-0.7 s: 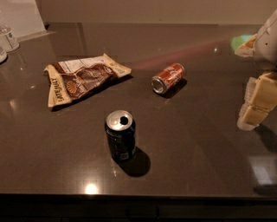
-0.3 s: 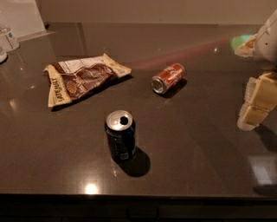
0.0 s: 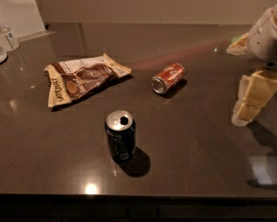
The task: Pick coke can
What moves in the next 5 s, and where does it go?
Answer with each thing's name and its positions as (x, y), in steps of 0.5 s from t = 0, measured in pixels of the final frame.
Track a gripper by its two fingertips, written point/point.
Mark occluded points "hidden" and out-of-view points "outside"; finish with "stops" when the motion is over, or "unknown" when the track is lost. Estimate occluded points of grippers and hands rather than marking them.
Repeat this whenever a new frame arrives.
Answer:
red coke can: (168, 78) (168, 78) (168, 78) (168, 78) (168, 78) (168, 78) (168, 78) (168, 78) (170, 77) (170, 64) (169, 46)
robot gripper: (228, 51)/(238, 124) (204, 48)/(219, 112) (183, 47)/(201, 103) (169, 48)/(187, 96) (163, 50)/(183, 95) (154, 56)/(183, 94) (151, 62)/(182, 94) (153, 68)/(179, 92) (159, 72)/(175, 86) (159, 59)/(174, 74) (157, 40)/(172, 57)

